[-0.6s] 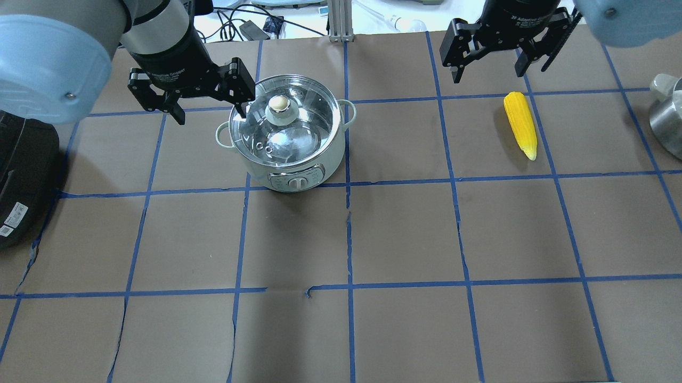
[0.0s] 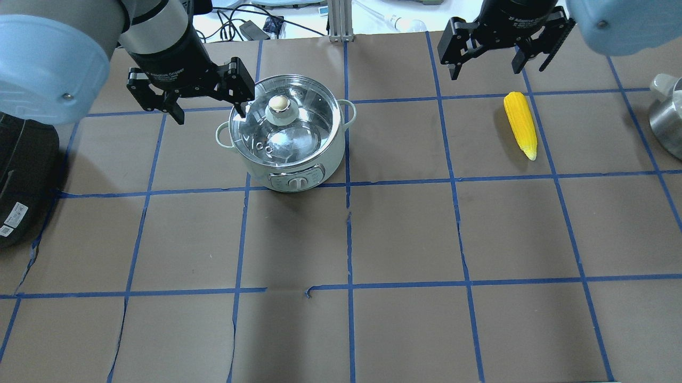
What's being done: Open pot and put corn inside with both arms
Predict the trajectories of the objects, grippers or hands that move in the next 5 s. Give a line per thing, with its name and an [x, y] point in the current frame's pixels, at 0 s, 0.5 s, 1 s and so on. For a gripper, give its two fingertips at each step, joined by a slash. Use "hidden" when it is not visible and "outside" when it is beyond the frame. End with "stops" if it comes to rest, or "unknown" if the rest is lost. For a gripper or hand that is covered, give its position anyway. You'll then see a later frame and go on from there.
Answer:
glass pot lid: [285, 120] [285, 120] [285, 120] [285, 120] [285, 120] [285, 120] [285, 120] [282, 121] [235, 130] [188, 140] [142, 149]
yellow corn cob: [521, 124] [521, 124] [521, 124] [521, 124] [521, 124] [521, 124] [521, 124] [520, 124] [506, 110] [491, 97] [476, 84]
robot's left gripper: [186, 120]/[242, 114] [186, 119]/[241, 113] [190, 122]/[244, 117] [215, 105]/[261, 99] [253, 93]/[295, 86] [266, 102]/[304, 98] [263, 103]/[296, 101] [270, 101]/[291, 100] [237, 78]/[261, 77] [156, 90]/[179, 90] [125, 133]/[146, 132]
robot's right gripper: [455, 75]/[512, 69] [456, 76]/[513, 70] [464, 77]/[520, 72] [488, 76]/[540, 74] [482, 87]/[526, 86] [489, 102]/[528, 102] [504, 109]/[540, 108] [502, 115]/[536, 114] [509, 120]/[527, 119] [517, 104]/[530, 103] [461, 70]/[474, 69]

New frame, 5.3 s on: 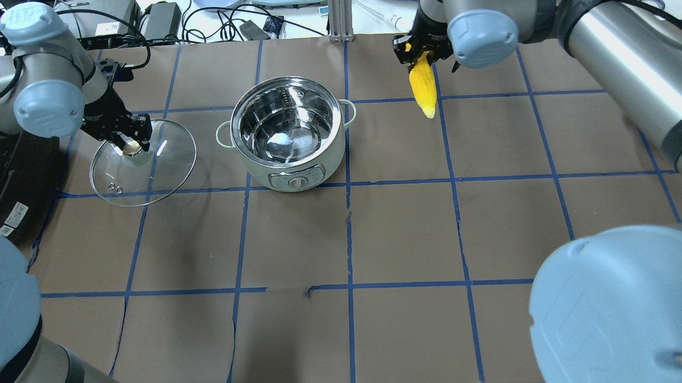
glass pot lid: [143, 163] [151, 179] stops
yellow corn cob: [423, 83] [338, 103] [281, 114] [284, 121] [287, 127] stops
robot's left gripper: [127, 147]/[147, 147] [136, 165]/[155, 165] [132, 159]/[158, 159] [126, 131]/[166, 129] [148, 92]/[198, 87] [160, 81]/[217, 79] [159, 88]/[217, 86] [158, 92]/[216, 89] stops
robot's right gripper: [413, 70]/[426, 68] [330, 87]/[345, 88] [280, 97]/[294, 99] [277, 109]/[293, 111] [267, 110]/[308, 113] [330, 84]/[373, 83] [425, 83]/[472, 80] [449, 78]/[505, 74] [447, 87]/[506, 82] stops

